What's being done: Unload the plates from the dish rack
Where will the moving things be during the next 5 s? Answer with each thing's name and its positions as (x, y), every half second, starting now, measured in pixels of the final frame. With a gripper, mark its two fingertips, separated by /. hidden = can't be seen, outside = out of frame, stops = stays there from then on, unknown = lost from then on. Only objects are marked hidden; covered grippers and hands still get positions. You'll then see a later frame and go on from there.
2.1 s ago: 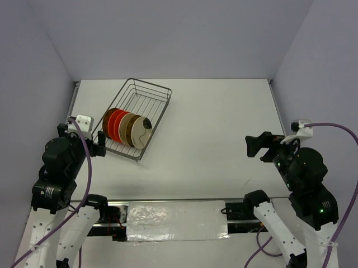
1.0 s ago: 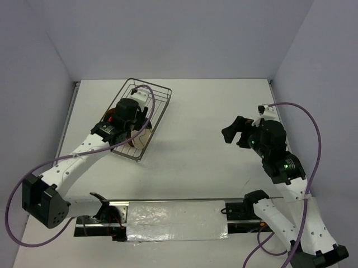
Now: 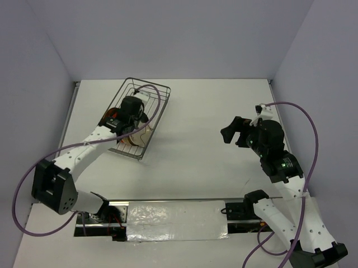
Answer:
cream plate with dark patch: (140, 131) (148, 125) (160, 126) (173, 122) (201, 117) (208, 119) stops
yellow patterned plate: (136, 130) (136, 130) (136, 130) (136, 130) (136, 130) (136, 130) (136, 130) (137, 126) (158, 126) (201, 120) (237, 123)
robot's left gripper: (131, 118)/(131, 118) (135, 99)/(135, 99) (151, 112)/(152, 113) (145, 98)/(158, 105) (126, 99)/(139, 103) (123, 115)/(128, 117) (130, 123)/(131, 123) (126, 112)/(126, 112) (149, 117)/(149, 117) (141, 110)/(155, 120) (109, 111)/(128, 119)
robot's right gripper: (222, 130)/(240, 132) (184, 118)/(194, 112) (172, 112)/(174, 110) (186, 111)/(186, 111) (217, 114)/(217, 114) (218, 114)/(230, 123) (214, 116)/(228, 124) (201, 118)/(217, 123) (165, 118)/(173, 110) (177, 115)/(178, 114) (252, 128)/(252, 128)

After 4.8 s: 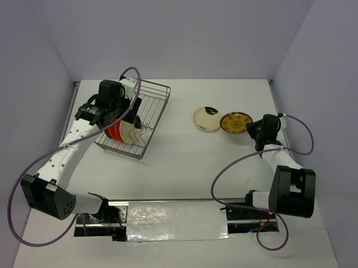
orange plate: (124, 126) (124, 126) (124, 126) (124, 126) (124, 126) (119, 114) (139, 115) (163, 123) (187, 149) stops
robot's left gripper: (114, 106)/(133, 114) (105, 111)/(123, 118) (114, 120)/(121, 123) (110, 117)/(118, 120) (115, 118)/(119, 120) (112, 114)/(112, 114) (118, 102)/(118, 102) (131, 107)/(145, 116) (113, 114)/(126, 120) (111, 120)/(123, 125) (120, 122)/(121, 122)
robot's right gripper: (247, 124)/(247, 125) (252, 116)/(259, 131) (232, 107)/(247, 119) (221, 121)/(237, 130) (220, 121)/(237, 130) (222, 116)/(238, 126) (172, 117)/(185, 114) (164, 116)/(165, 115) (195, 144)/(196, 144) (195, 146)/(213, 148) (203, 143)/(222, 145)

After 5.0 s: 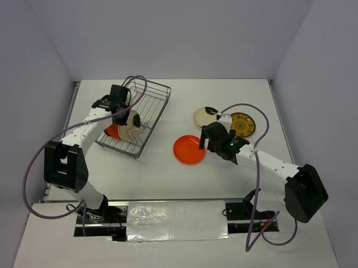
cream plate with dark patch: (129, 126) (139, 117) (153, 125) (190, 113) (207, 116) (208, 118) stops
orange plate: (118, 123) (118, 123) (118, 123) (118, 123) (118, 123) (118, 123) (118, 123) (121, 113) (126, 94) (148, 112) (176, 126)
robot's left gripper: (120, 122)/(121, 122) (112, 101)/(113, 101) (143, 121)/(144, 122) (119, 104)/(137, 112) (97, 110)/(118, 117) (95, 113)/(113, 119) (105, 115)/(115, 119) (109, 114)/(110, 114) (110, 89)/(110, 89) (141, 109)/(141, 109) (107, 97)/(127, 103)
robot's right gripper: (203, 143)/(222, 145) (185, 137)/(202, 136) (162, 117)/(170, 111) (191, 108)/(192, 108) (218, 111)/(223, 115) (207, 110)/(224, 116) (205, 118)/(223, 122) (205, 121)/(224, 124) (180, 122)/(194, 118) (164, 121)/(170, 115) (181, 123)/(181, 123)

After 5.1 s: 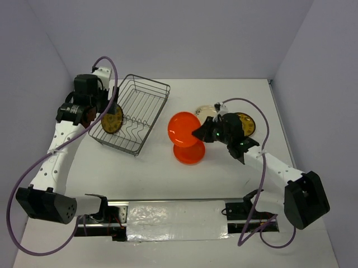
orange plate: (185, 129) (188, 149) stops
yellow patterned plate: (112, 119) (112, 119) (112, 119) (112, 118) (110, 105) (134, 102) (158, 115) (229, 114) (239, 125) stops
robot's left gripper: (91, 99)/(112, 104) (84, 99)/(106, 104) (90, 103)/(108, 108) (100, 110)/(105, 111) (94, 95)/(95, 96) (122, 98)/(123, 98) (131, 104)/(140, 112) (97, 106)/(117, 113) (93, 109)/(114, 116) (92, 111)/(113, 117) (78, 103)/(102, 104)
robot's right gripper: (193, 132)/(194, 133) (193, 149)/(205, 151) (199, 141)/(218, 141) (201, 144)/(220, 144) (201, 142)/(220, 141) (171, 126)/(184, 119) (162, 114)/(162, 114) (235, 118)/(235, 119) (241, 123)/(249, 132) (250, 113)/(263, 126) (226, 110)/(246, 112)

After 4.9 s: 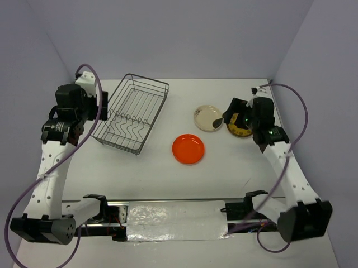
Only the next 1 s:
robot's left gripper: (81, 104)/(104, 108) (74, 115)/(98, 113) (69, 133)/(94, 130)
robot's right gripper: (225, 114)/(243, 119) (250, 119)/(273, 122) (259, 137)/(283, 139)

